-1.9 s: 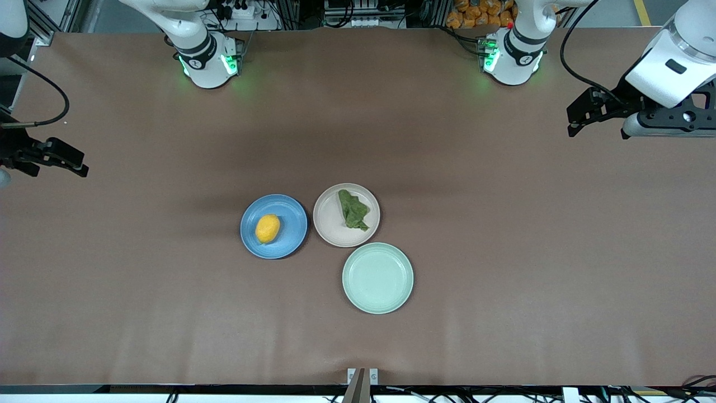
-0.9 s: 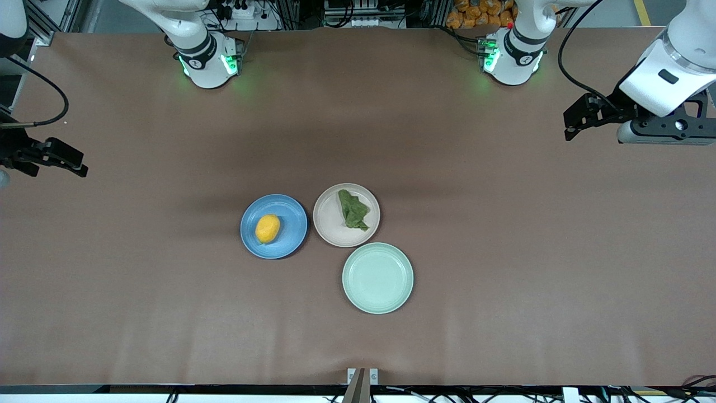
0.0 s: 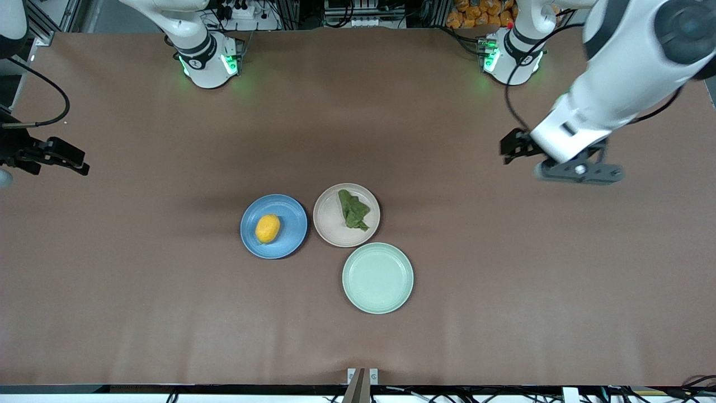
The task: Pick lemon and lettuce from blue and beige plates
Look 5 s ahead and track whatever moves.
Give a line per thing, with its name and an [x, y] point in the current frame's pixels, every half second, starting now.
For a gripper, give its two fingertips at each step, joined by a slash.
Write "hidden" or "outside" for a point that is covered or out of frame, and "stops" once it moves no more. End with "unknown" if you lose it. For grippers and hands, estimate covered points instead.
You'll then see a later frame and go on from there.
green lettuce leaf: [354, 209] [354, 209] [354, 209] [354, 209] [354, 209] [354, 209] [354, 209] [354, 209] [352, 212] [352, 213] [366, 220]
robot's left gripper: [508, 160]/[552, 164] [452, 176]/[491, 175] [395, 188]/[431, 182] [362, 195]/[394, 187] [347, 201]/[376, 192] [338, 206]/[366, 198] [336, 211]/[364, 202] [337, 209]/[364, 201] [342, 208]/[359, 203] [349, 207]/[349, 207] [354, 207]/[355, 206]
robot's right gripper: [41, 171]/[86, 171] [47, 171]/[91, 171] [82, 188]/[124, 187] [164, 213]/[201, 215] [207, 222]/[240, 227] [234, 222]/[265, 227] [242, 220]/[271, 226] [247, 221]/[275, 227] [257, 222]/[284, 228] [260, 222]/[286, 228] [263, 224]/[284, 229]

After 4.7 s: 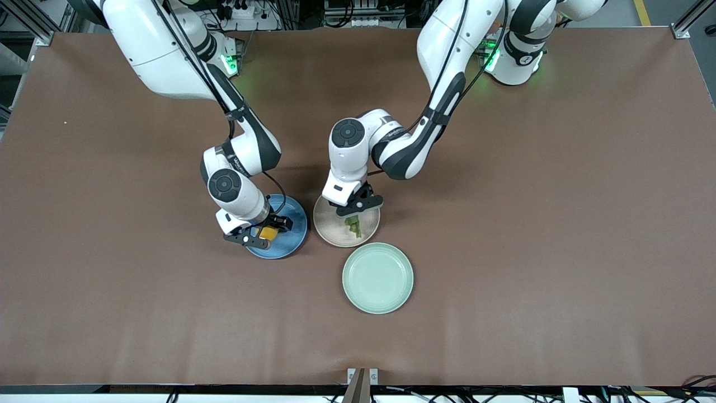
yellow lemon: [268, 229] [266, 232] [264, 234] [255, 239] [228, 247] [201, 254] [174, 256] [155, 250] [161, 240] [167, 234] [171, 233]
green lettuce leaf: [351, 214] [374, 224] [396, 234] [423, 243] [462, 252] [487, 255] [485, 246] [489, 242] stops
robot's left gripper: [349, 208]/[350, 207] [360, 209]/[360, 208] [387, 218]/[387, 217] [417, 232]/[418, 231] [460, 250]/[461, 250] [481, 245]/[481, 245] [480, 237]/[481, 237] [486, 237]/[488, 236] [480, 239]/[504, 234] [488, 227]/[520, 220] [510, 210]/[541, 201]
robot's right gripper: [261, 223]/[286, 228] [265, 225]/[282, 229] [265, 227]/[281, 231] [256, 231]/[273, 235] [226, 240]/[244, 242] [199, 246]/[218, 246] [172, 250]/[191, 248] [151, 246]/[170, 243] [157, 238]/[176, 235] [166, 231]/[183, 229] [170, 231]/[187, 229]

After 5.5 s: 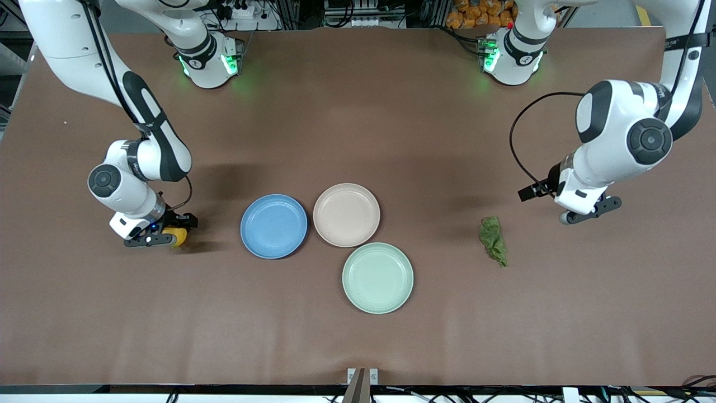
robot's left gripper: [523, 197]/[553, 186] [525, 188]/[556, 177] [531, 198]/[566, 189] [549, 178]/[589, 174] [576, 154]/[621, 152] [595, 144]/[645, 144] [595, 140]/[645, 140] [594, 140]/[643, 138] [596, 141]/[644, 138] [596, 143]/[643, 140] [599, 148]/[646, 143]
robot's right gripper: [172, 232]/[189, 230] [168, 233]/[187, 230] [161, 233]/[190, 229] [155, 229]/[184, 225] [140, 230]/[171, 227] [122, 219]/[155, 216] [86, 201]/[122, 198] [64, 175]/[103, 172] [51, 167]/[93, 162] [32, 177]/[78, 172] [37, 179]/[81, 177]

